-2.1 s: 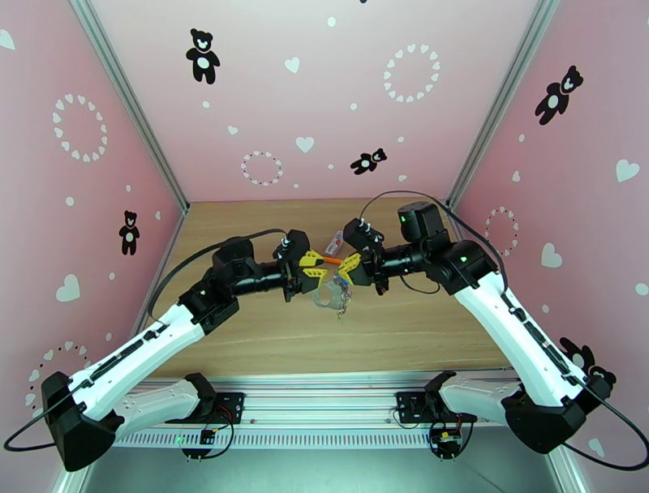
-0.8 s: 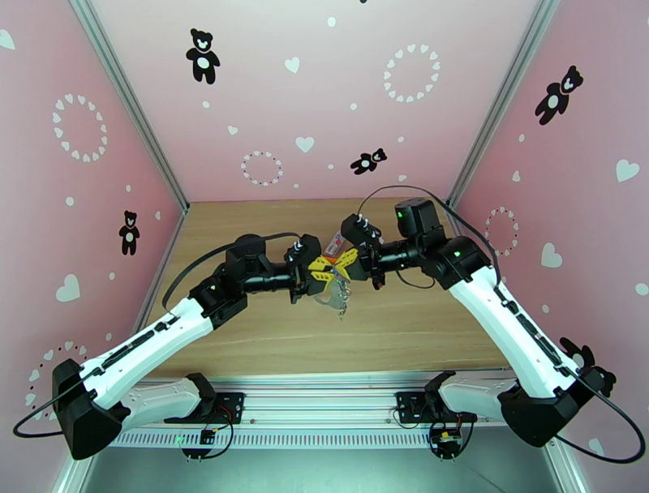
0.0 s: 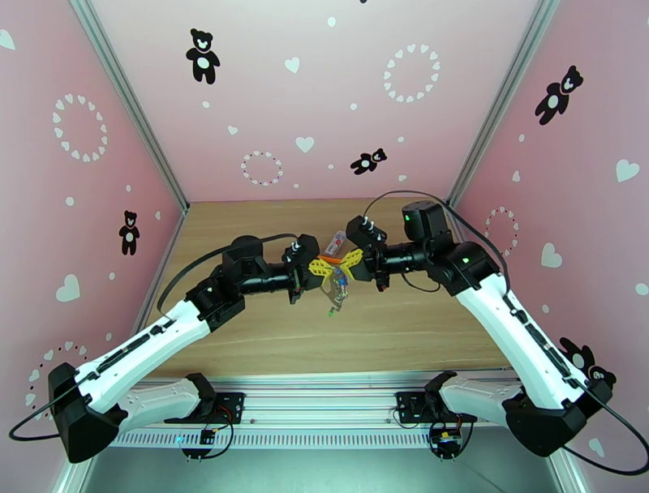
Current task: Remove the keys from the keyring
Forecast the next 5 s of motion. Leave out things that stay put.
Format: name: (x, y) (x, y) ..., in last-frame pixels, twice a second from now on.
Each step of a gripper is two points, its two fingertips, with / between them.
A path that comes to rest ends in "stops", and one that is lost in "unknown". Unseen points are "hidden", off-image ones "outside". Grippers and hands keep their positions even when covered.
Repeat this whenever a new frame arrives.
key with green tag: (332, 311) (333, 310) (334, 309) (334, 310) (332, 314) (328, 313) (328, 317) (340, 319) (347, 314) (359, 322) (363, 323)

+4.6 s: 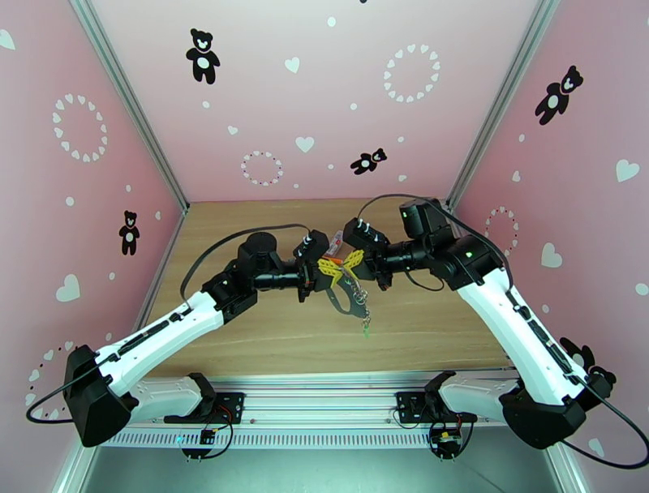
grey metal key holder with rings: (348, 294) (346, 294) (343, 294) (342, 291) (344, 292) (339, 285) (341, 288) (342, 284) stops
key with green tag: (366, 329) (362, 322) (356, 319) (344, 317) (345, 321) hidden (348, 322) (341, 309) (340, 301) (338, 298) (334, 309)

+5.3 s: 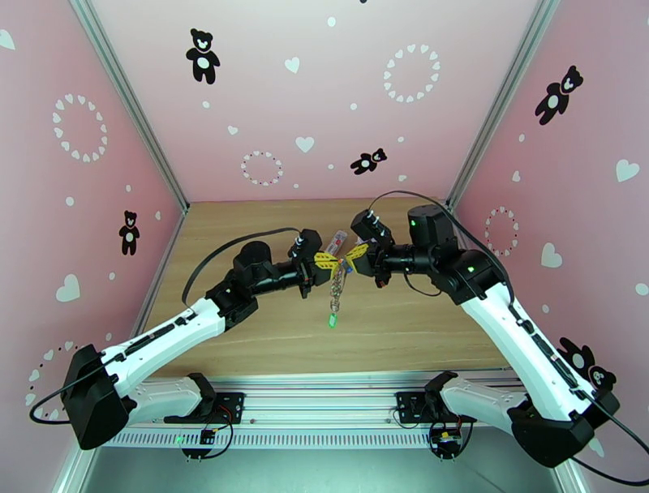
key with green tag: (333, 320) (342, 314) (342, 310) (340, 307) (337, 303) (366, 308) (367, 303) (351, 299) (342, 304) (345, 311) (350, 308)
left gripper: (339, 261)/(339, 265) (340, 258)/(343, 268) (342, 260)/(344, 270) (344, 262)/(345, 271) (345, 264)/(346, 272) (343, 268)/(344, 274) (343, 269)/(343, 274) (342, 266)/(344, 276) (343, 263)/(347, 277) (344, 257)/(350, 275) (345, 256)/(353, 275)

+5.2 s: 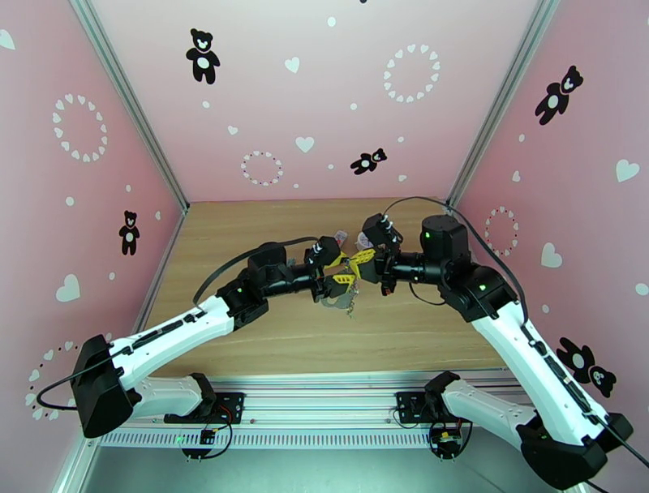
grey metal key holder with rings: (341, 288) (342, 284) (343, 279) (341, 279) (339, 280) (340, 282) (341, 282) (342, 280) stops
key with green tag: (350, 313) (345, 305) (340, 297) hidden hidden (339, 298) (343, 300) (348, 304) (349, 304) (352, 301) (356, 306)
left gripper: (347, 257)/(356, 277) (346, 258)/(353, 277) (345, 260)/(351, 277) (345, 259)/(350, 274) (345, 259)/(350, 272) (344, 256)/(351, 272) (345, 255)/(351, 270) (346, 257)/(350, 266) (347, 258)/(348, 264) (347, 259)/(348, 264) (347, 259)/(350, 270)

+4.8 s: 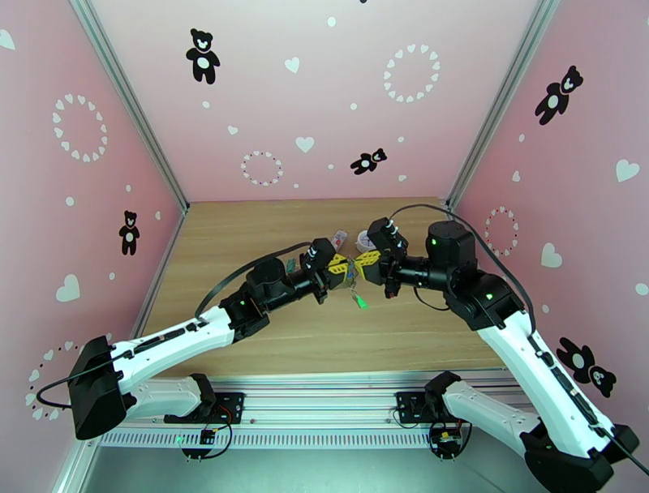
grey metal key holder with rings: (345, 275) (348, 286) (347, 282) (345, 279) (348, 284) stops
key with blue tag: (354, 271) (358, 277) (358, 276) (357, 271) (357, 273) (359, 276) (358, 279) (356, 276) (351, 273) (344, 271) (340, 275)
key with green tag: (360, 301) (352, 311) (356, 303) (350, 295) (357, 317) (355, 314) (358, 317) (356, 316) (347, 313) (345, 318) (345, 310)
left gripper: (348, 260)/(348, 265) (347, 259)/(353, 275) (348, 256)/(354, 273) (348, 256)/(352, 268) (350, 259)/(352, 266) (351, 262)/(353, 269) (353, 263)/(353, 268) (352, 260)/(352, 265) (346, 255)/(349, 266) (339, 261)/(346, 283) (337, 265)/(343, 285)

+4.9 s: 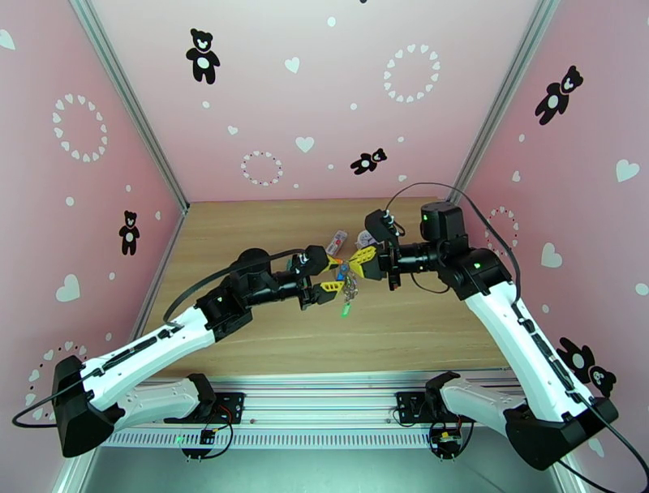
grey metal key holder with rings: (348, 283) (344, 290) (344, 293) (348, 287) (341, 287) (344, 285) (344, 285) (339, 283) (333, 291) (331, 328) (331, 330)
key with blue tag: (341, 275) (338, 279) (340, 281) (348, 285) (348, 282) (345, 281) (348, 284) (348, 285) (344, 295) (348, 355) (351, 352)
key with green tag: (346, 309) (341, 317) (338, 328) (348, 309) (342, 317) (351, 302) (352, 312) (348, 310) (337, 300) stops
left gripper: (338, 265)/(344, 284) (331, 268)/(336, 293) (331, 263)/(337, 284) (342, 260)/(344, 280) (341, 262)/(343, 277) (341, 266)/(341, 275) (342, 267)/(341, 274) (341, 261)/(341, 270) (336, 252)/(338, 265) (328, 264)/(333, 273) (318, 296)/(328, 304)
right gripper: (348, 261)/(349, 264) (349, 261)/(350, 264) (350, 263)/(351, 266) (347, 265)/(348, 268) (346, 264)/(347, 267) (346, 264)/(347, 267) (343, 267)/(344, 270) (341, 270)/(342, 274) (340, 269)/(341, 272) (346, 264)/(348, 268) (351, 298)/(353, 302)

